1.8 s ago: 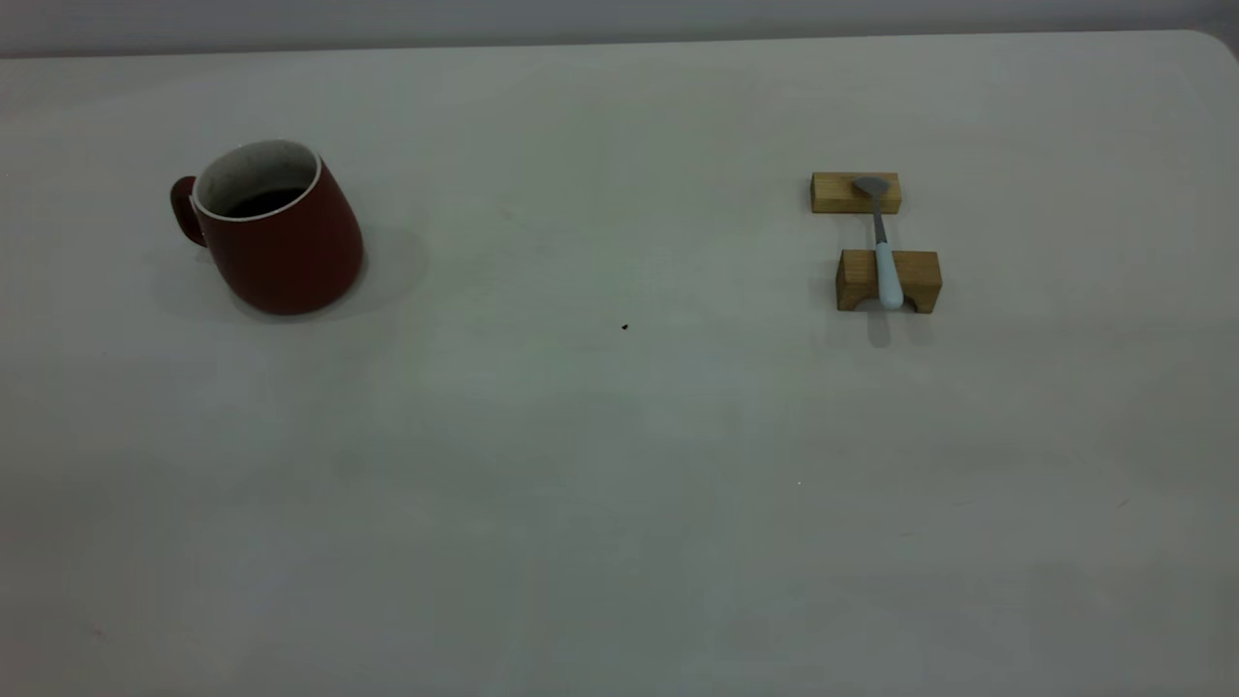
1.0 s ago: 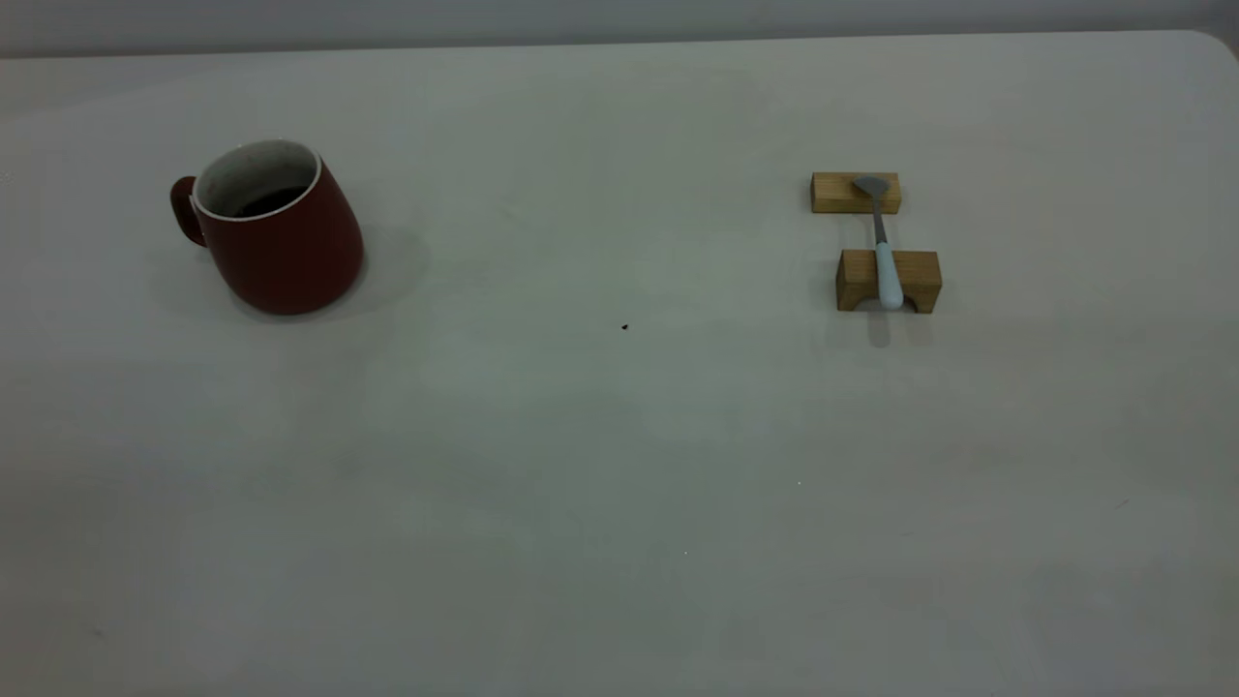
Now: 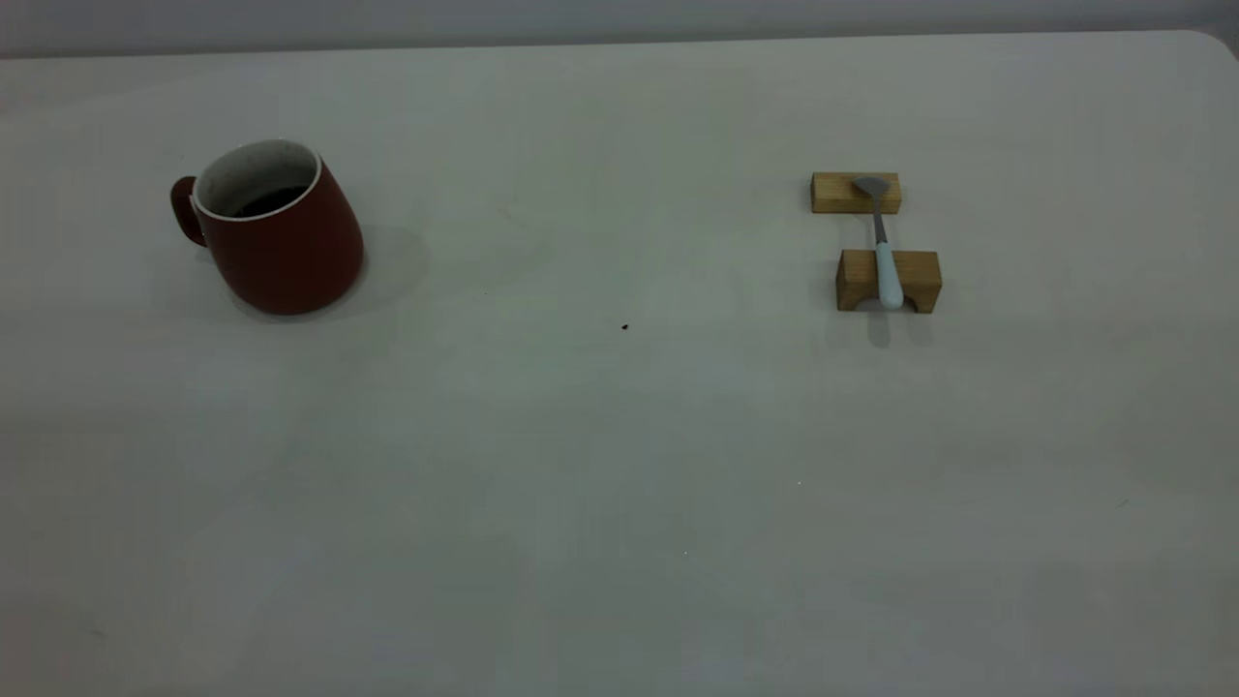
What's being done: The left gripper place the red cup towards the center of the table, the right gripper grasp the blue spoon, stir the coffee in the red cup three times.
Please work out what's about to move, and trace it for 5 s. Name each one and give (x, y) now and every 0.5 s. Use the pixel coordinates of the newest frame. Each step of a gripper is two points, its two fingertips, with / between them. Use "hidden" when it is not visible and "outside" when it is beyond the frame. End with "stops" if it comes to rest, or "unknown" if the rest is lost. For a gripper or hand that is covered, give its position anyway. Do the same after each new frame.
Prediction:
red cup: (275, 227) (275, 227) (275, 227) (275, 227) (275, 227) (275, 227) (276, 227) (316, 232) (389, 243) (484, 268) (519, 281)
robot's left gripper: outside outside outside (22, 82)/(45, 143) (162, 138)/(150, 201) (201, 143)/(177, 203) (205, 172)/(185, 217) (196, 194)/(187, 216) (300, 202)/(290, 224) (406, 219)/(395, 241) (447, 229)/(432, 259)

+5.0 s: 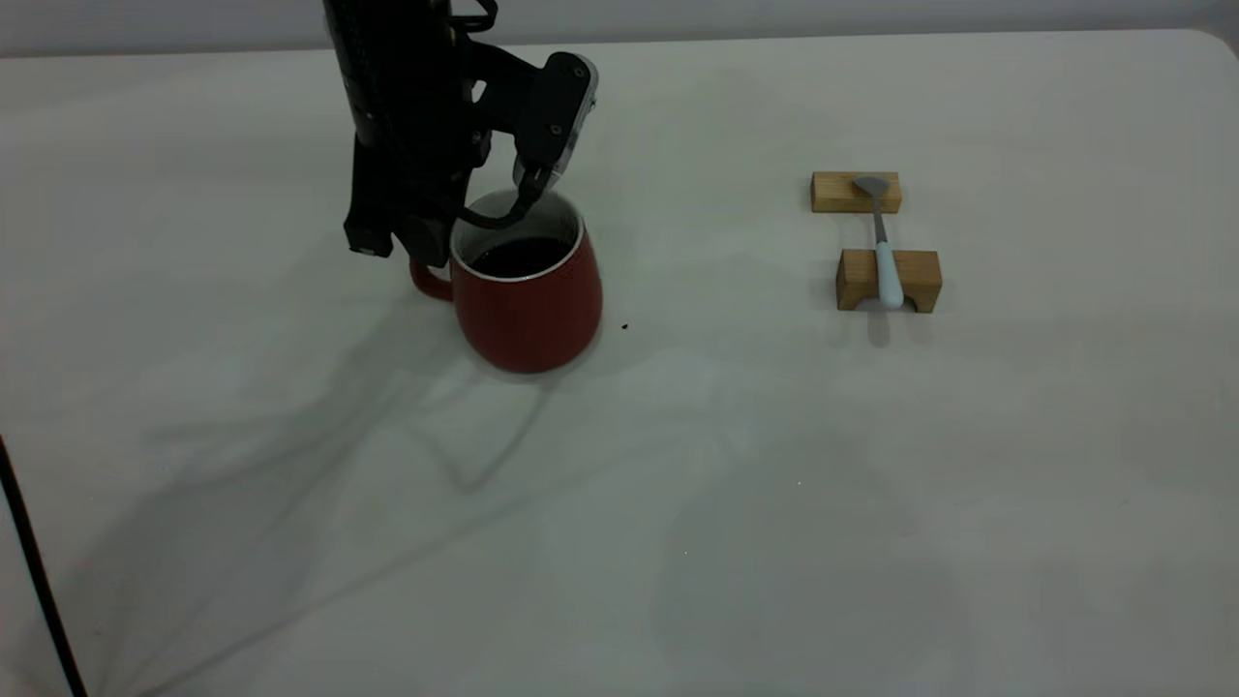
robot's left gripper: (446, 230)/(432, 257) (427, 162)/(405, 222) outside outside outside outside outside outside stops

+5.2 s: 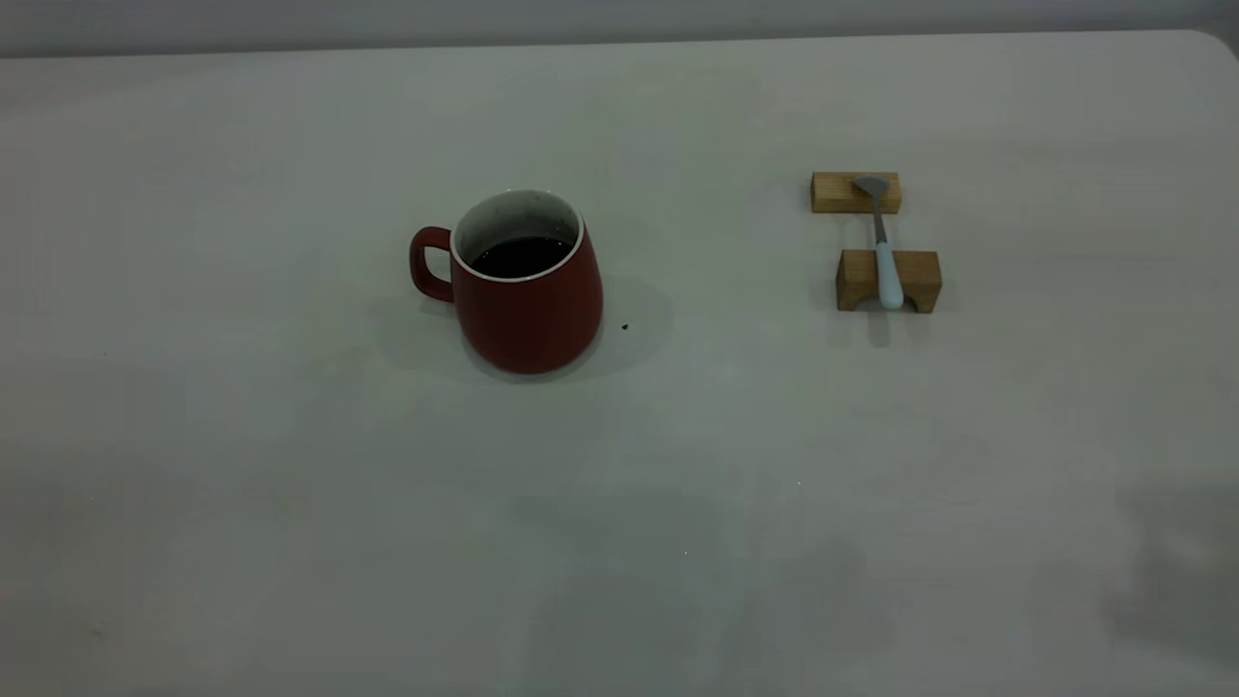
blue-handled spoon: (883, 244) (883, 244) (883, 244) (883, 244) (883, 244) (871, 199) (844, 96) hidden (492, 52) (461, 118) (477, 157)
robot's right gripper: outside (1142, 118)/outside (928, 263)/(1022, 253) (862, 298)/(945, 286) (858, 318)/(931, 305) (881, 309)/(920, 300) (879, 192)/(898, 188) outside outside (382, 16)/(383, 37) (440, 128)/(439, 148)

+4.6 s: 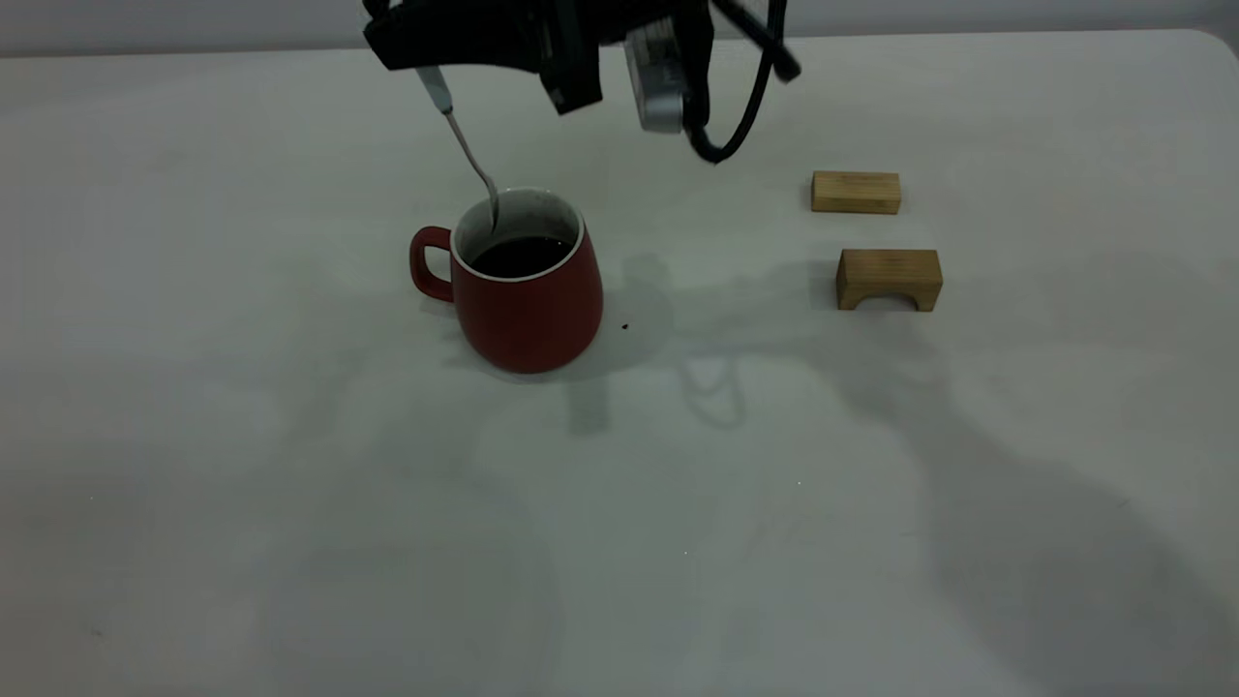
blue-handled spoon: (457, 128) (480, 161) (504, 193) (535, 211) (497, 199) (479, 222) (500, 222) (522, 221) (512, 227) (497, 229) (488, 227)
robot's right gripper: (385, 23)/(386, 45) (446, 136)/(445, 155) (457, 120)/(454, 137) (485, 146)/(486, 166) (440, 128)/(440, 149) (437, 153)/(436, 170) (490, 151)/(490, 169) (462, 156)/(464, 177) (448, 154)/(447, 171) (455, 151)/(456, 180) (514, 93)/(570, 163)

